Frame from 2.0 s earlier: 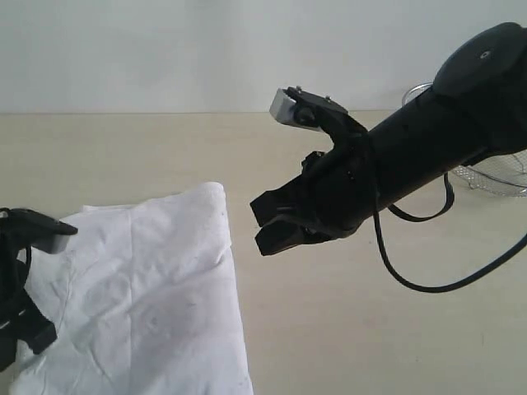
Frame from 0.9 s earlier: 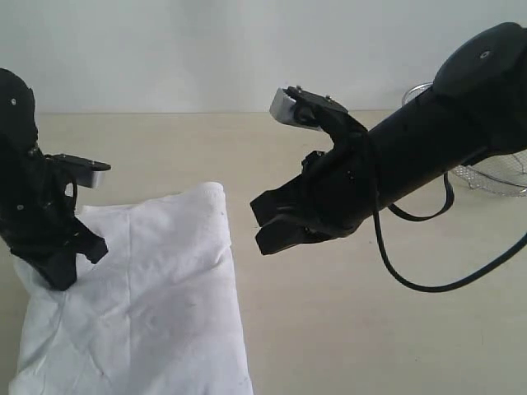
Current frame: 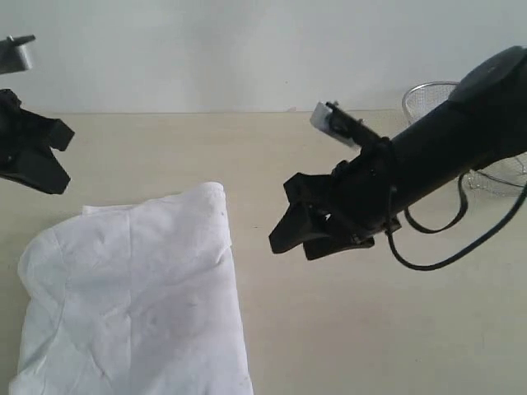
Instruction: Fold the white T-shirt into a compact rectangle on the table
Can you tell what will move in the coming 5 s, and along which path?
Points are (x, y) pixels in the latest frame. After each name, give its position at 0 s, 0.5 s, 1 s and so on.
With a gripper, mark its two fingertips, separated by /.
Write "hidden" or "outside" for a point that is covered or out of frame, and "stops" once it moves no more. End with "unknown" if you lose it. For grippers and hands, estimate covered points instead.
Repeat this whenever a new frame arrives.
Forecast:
white T-shirt: (134, 301) (134, 301) (134, 301) (133, 301) (128, 305) (116, 315) (102, 303) (94, 276) (92, 248) (89, 220) (89, 210)
robot's left gripper: (66, 188)/(69, 188) (22, 190)/(25, 189) (36, 270)/(40, 269) (29, 292)/(33, 292) (31, 301)/(35, 300) (33, 308)/(37, 307) (50, 279)/(53, 278) (38, 165)/(41, 164) (35, 157)/(38, 156) (35, 156)/(38, 155) (29, 146)/(33, 146)
robot's right gripper: (313, 206)/(342, 217) (278, 208)/(299, 221) (269, 225)/(287, 238) (250, 232)/(271, 244) (213, 249)/(234, 263) (214, 263)/(215, 263) (216, 249)/(217, 249) (198, 186)/(199, 186) (200, 153)/(201, 153) (198, 148)/(198, 149) (199, 143)/(200, 143)

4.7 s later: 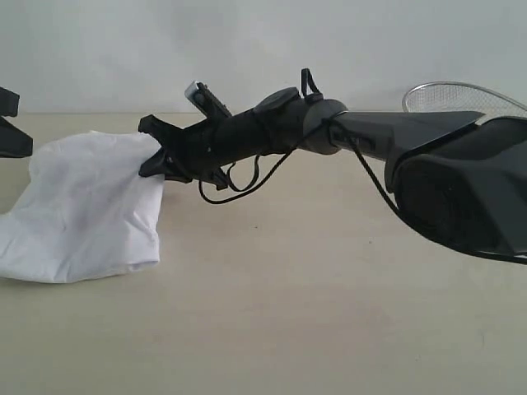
white T-shirt: (88, 211) (90, 210) (93, 210) (101, 209) stops
robot's left gripper: (31, 149)/(34, 148) (29, 147)/(32, 146) (28, 147)/(32, 147) (27, 148)/(31, 147) (27, 148)/(31, 147) (27, 148)/(31, 147) (27, 148)/(31, 147) (27, 148)/(31, 147) (23, 135)/(26, 134) (5, 124)/(9, 123) outside
robot's right gripper: (198, 140)/(199, 141) (199, 143)/(200, 143) (190, 135)/(211, 154) (212, 159)/(225, 166) (230, 163)/(248, 169) (233, 164)/(249, 168) (197, 153)/(203, 154) (178, 201)/(178, 201) (170, 154)/(170, 154) (246, 169)/(246, 169) (311, 156)/(311, 156)

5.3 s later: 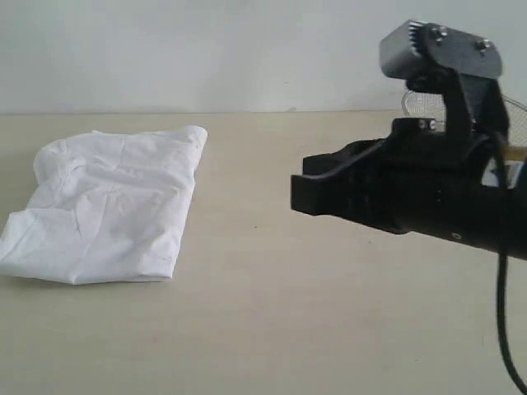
robot's left gripper: outside outside/(2, 275) (16, 262)/(18, 262) (22, 284)/(25, 283) outside outside outside outside stops
robot's right gripper: (351, 135)/(351, 135) (423, 138)/(423, 138) (415, 195)/(415, 195) (415, 199)/(415, 199) (415, 199)/(415, 199) (415, 199)/(415, 199) (415, 199)/(415, 199) (416, 195)/(416, 195) (416, 195)/(416, 195) (420, 191)/(420, 191) outside

